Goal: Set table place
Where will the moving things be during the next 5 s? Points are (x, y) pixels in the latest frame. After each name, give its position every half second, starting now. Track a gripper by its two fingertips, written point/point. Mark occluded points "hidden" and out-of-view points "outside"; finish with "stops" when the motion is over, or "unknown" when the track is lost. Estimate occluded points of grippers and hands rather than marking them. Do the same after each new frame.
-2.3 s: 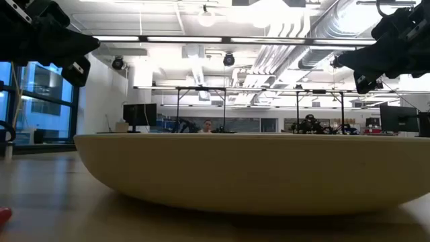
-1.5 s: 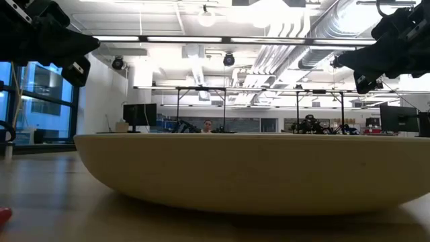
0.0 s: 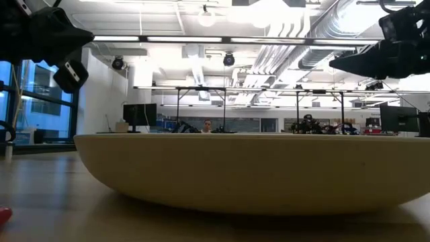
robot's left gripper: (96, 36)/(96, 36) (107, 30)/(107, 30) (106, 19)/(106, 19) outside outside outside outside stops
robot's right gripper: (329, 66)/(329, 66) (330, 42)/(330, 42) (337, 23)/(337, 23) outside outside (265, 68)/(265, 68) (287, 100)/(287, 100) (286, 113)/(286, 113) (282, 124)/(285, 125) (282, 127)/(286, 127) (280, 131)/(284, 132)

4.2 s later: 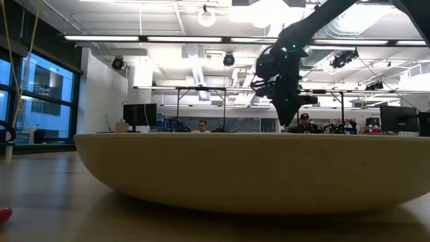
white bowl: hidden hidden hidden hidden hidden hidden hidden hidden hidden (253, 140) (242, 108)
robot's right gripper: (282, 126)/(286, 127) (282, 130)/(285, 130) (279, 131)/(283, 132) (279, 134)/(283, 135) (279, 134)/(283, 135) (279, 134)/(283, 135) (278, 134)/(282, 135) (278, 140)/(281, 140) (279, 140)/(280, 140) (278, 139)/(278, 139) (261, 104)/(261, 104)

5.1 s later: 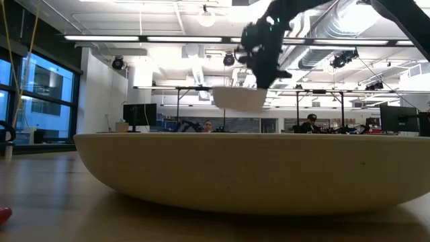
white bowl: (239, 99) (237, 32) (254, 4) (263, 1) (261, 0) (253, 10) (249, 30) (245, 57) (251, 85) (251, 100) (252, 113)
robot's right gripper: (259, 95)/(259, 95) (257, 39)/(257, 39) (274, 12)/(274, 12) (299, 4)/(299, 4) (300, 17)/(300, 17) (292, 40)/(292, 40) (286, 61)/(286, 61) (286, 90)/(286, 90) (291, 109)/(291, 109) (291, 118)/(291, 118) (294, 127)/(294, 127)

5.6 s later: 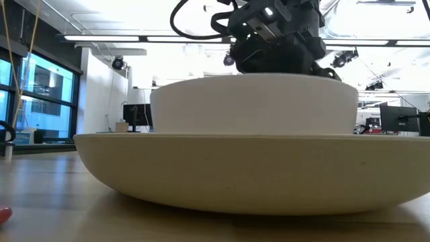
robot's right gripper: (290, 125)/(294, 127) (281, 121)/(286, 124) (283, 111)/(288, 114) (243, 65)/(248, 70) (209, 23)/(213, 28) outside outside outside outside outside outside

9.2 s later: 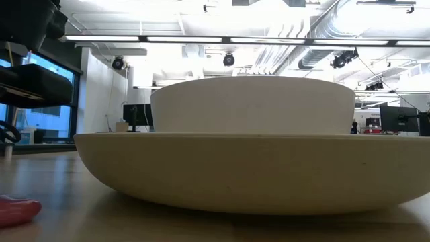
red-handled utensil: (11, 211) hidden hidden (9, 129) (24, 40) hidden hidden hidden hidden hidden hidden
robot's left gripper: outside outside outside outside outside (103, 4)/(102, 2) outside outside outside outside outside

